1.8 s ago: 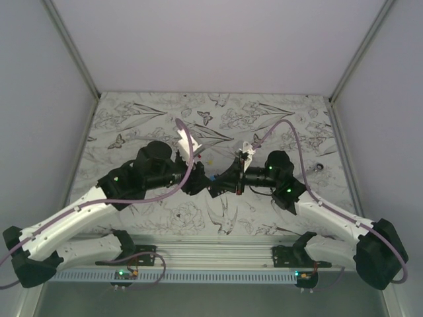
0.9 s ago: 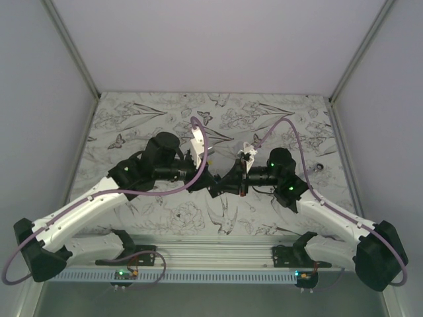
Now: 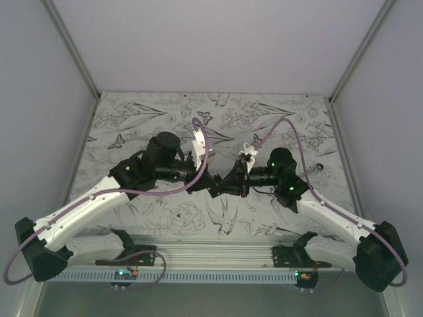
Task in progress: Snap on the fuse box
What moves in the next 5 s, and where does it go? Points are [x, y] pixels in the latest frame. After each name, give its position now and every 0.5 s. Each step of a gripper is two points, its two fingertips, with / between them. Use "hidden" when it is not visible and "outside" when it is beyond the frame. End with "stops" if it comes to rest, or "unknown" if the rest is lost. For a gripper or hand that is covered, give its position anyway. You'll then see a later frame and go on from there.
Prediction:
black fuse box: [215, 186] [215, 186] [215, 186] [214, 187] [209, 189] [206, 190] stops
robot's left gripper: [216, 184]/[216, 184] [212, 181]/[212, 182] [198, 177]/[199, 177] [193, 178]/[194, 178] [195, 177]/[196, 177] [202, 178]/[202, 178] [209, 183]/[210, 183] stops
robot's right gripper: [214, 189]/[214, 189] [216, 184]/[217, 178] [226, 171]/[229, 169] [224, 179]/[227, 178] [217, 188]/[219, 187] [226, 181]/[230, 179] [241, 174]/[253, 173] [238, 175]/[256, 172] stops

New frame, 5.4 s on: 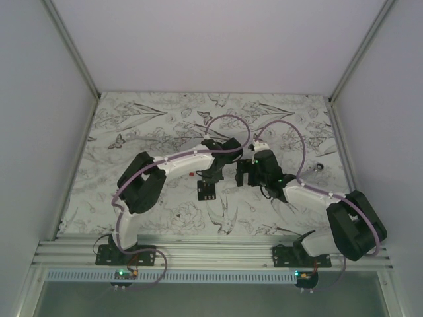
robot's left gripper: [209, 183]/[209, 183] [208, 184]/[209, 184] [209, 185]/[210, 185] [210, 186]/[212, 186] [210, 184]/[213, 184] [211, 186]/[213, 186] [211, 187]/[212, 187] [212, 187]/[212, 187] [210, 182]/[216, 182] [186, 170]/[194, 169] [187, 173]/[196, 173]

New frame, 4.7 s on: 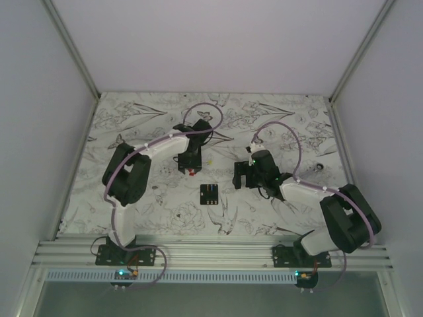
red fuse: [192, 174] [192, 174] [193, 174] [193, 170] [198, 170] [202, 170] [207, 169] [209, 166] hidden hidden hidden
robot's left gripper: [186, 173]/[195, 173] [189, 174]/[196, 174] [192, 174]/[196, 174] [195, 169]/[199, 168] [198, 169]/[201, 166] [200, 169]/[203, 166] [204, 168]/[206, 165] [206, 165]/[208, 162] [206, 167]/[208, 164] [205, 167]/[208, 164] [193, 180]/[202, 171]
robot's right gripper: [233, 181]/[253, 178] [233, 181]/[252, 178] [233, 181]/[252, 178] [224, 178]/[243, 173] [208, 177]/[223, 169] [204, 172]/[214, 165] [204, 170]/[210, 166] [206, 167]/[210, 164] [207, 167]/[211, 164] [206, 166]/[206, 166] [214, 165]/[215, 165]

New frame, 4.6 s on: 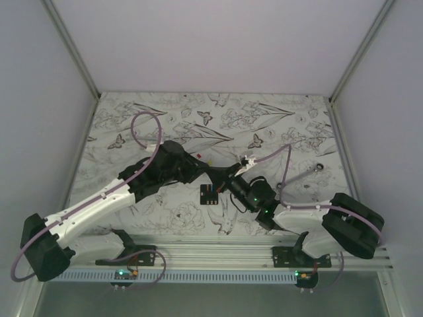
robot's left gripper: [204, 170]/[207, 165] [192, 183]/[201, 176] [192, 202]/[197, 199] [198, 206]/[202, 204] [207, 206]/[211, 204] [187, 203]/[197, 198] [160, 195]/[180, 187] [150, 194]/[173, 187] stops
robot's right gripper: [206, 167]/[206, 167] [220, 168]/[220, 168] [226, 177]/[226, 177] [224, 183]/[224, 183] [221, 182]/[221, 182] [218, 182]/[218, 182] [217, 183]/[217, 183] [214, 182]/[214, 182] [215, 184]/[215, 184] [220, 186]/[220, 186] [220, 185]/[220, 185]

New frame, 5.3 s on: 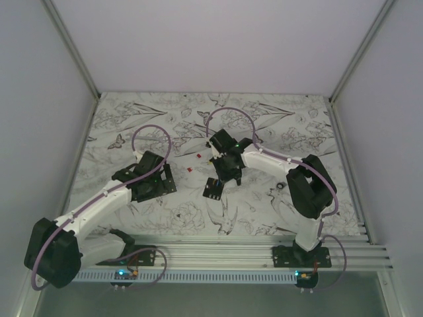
robot's left gripper: [150, 196]/[173, 190] [150, 196]/[173, 190] [151, 197]/[174, 190] [151, 197]/[174, 190] [151, 197]/[174, 190] [151, 197]/[174, 190] [151, 197]/[174, 190] [151, 198]/[174, 191] [153, 198]/[176, 192] [164, 192]/[185, 186] [182, 169]/[198, 171]
robot's right gripper: [221, 184]/[221, 184] [221, 182]/[221, 182] [220, 182]/[220, 182] [221, 183]/[221, 183] [220, 182]/[220, 182] [220, 185]/[220, 184] [220, 185]/[220, 185] [220, 186]/[221, 186] [219, 185]/[223, 184] [227, 175]/[241, 170] [238, 175]/[259, 169]

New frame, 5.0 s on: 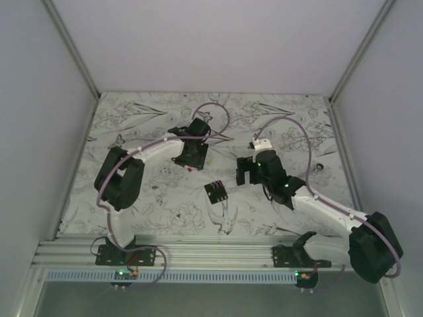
red fuse: [190, 170] [190, 170] [190, 171] [190, 172] [190, 172] [190, 172] [191, 172] [193, 172] [195, 171] [197, 172] [198, 174]
robot's left gripper: [185, 166]/[199, 169] [188, 166]/[197, 169] [190, 171]/[197, 173] [187, 170]/[196, 172] [188, 170]/[195, 171] [188, 173]/[194, 174] [189, 172]/[195, 173] [191, 172]/[195, 173] [192, 171]/[196, 170] [196, 172]/[200, 169] [196, 174]/[198, 170]
robot's right gripper: [238, 172]/[259, 167] [238, 172]/[259, 167] [238, 173]/[259, 168] [238, 174]/[259, 169] [238, 175]/[259, 169] [237, 174]/[259, 169] [237, 174]/[258, 169] [237, 174]/[258, 169] [229, 173]/[248, 167] [213, 173]/[227, 166] [203, 173]/[210, 167]

